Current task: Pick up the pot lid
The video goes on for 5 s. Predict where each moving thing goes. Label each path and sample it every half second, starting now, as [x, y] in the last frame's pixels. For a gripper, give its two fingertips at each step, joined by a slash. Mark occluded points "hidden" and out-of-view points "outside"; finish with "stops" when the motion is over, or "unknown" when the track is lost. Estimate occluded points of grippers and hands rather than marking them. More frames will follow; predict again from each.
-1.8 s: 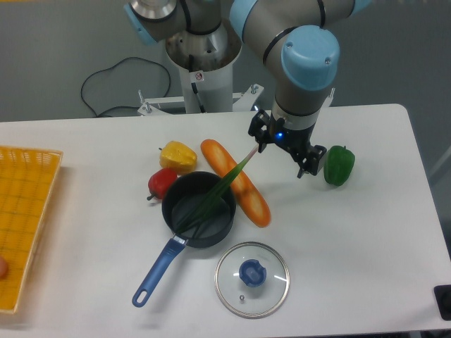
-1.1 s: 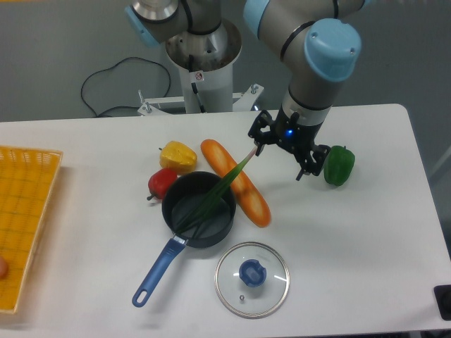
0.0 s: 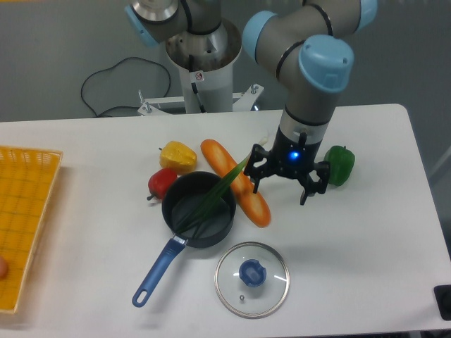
gripper: [298, 203]/[255, 192] [309, 216]/[267, 211] [306, 241]/[265, 226] [301, 249]/[263, 231] [294, 257]/[256, 239] [290, 265]/[253, 247] [288, 273]/[251, 255] [282, 274]/[246, 256] [277, 279]/[242, 260] [275, 283]/[240, 263] [272, 283]/[238, 263]

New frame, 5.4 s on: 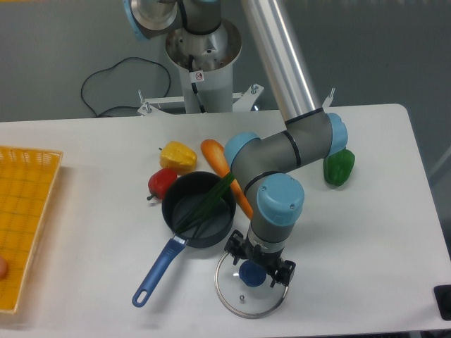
glass pot lid with blue knob: [252, 280] [252, 280] [252, 280] [252, 280] [252, 280] [252, 280] [252, 280] [251, 279] [249, 278] [259, 277] [268, 266]
gripper: [271, 283]/[237, 263] [270, 282]/[236, 262] [269, 283]/[236, 262] [269, 282]/[235, 262] [269, 282]/[236, 262] [267, 283]/[234, 262] [267, 282]/[234, 262] [266, 282]/[235, 263] [262, 281]/[238, 266] [266, 283]/[243, 269] [279, 272]/[257, 256]

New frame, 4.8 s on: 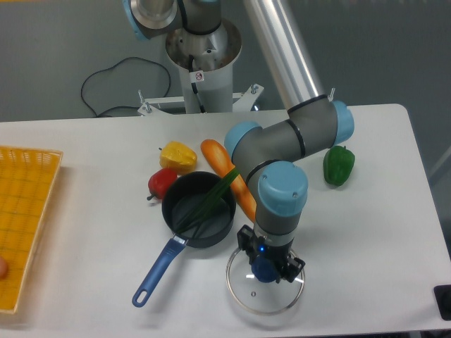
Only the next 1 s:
glass pot lid with blue knob: [265, 276] [272, 248] [275, 225]
gripper: [279, 280]/[256, 265] [286, 246]/[263, 230] [288, 227]/[265, 211]

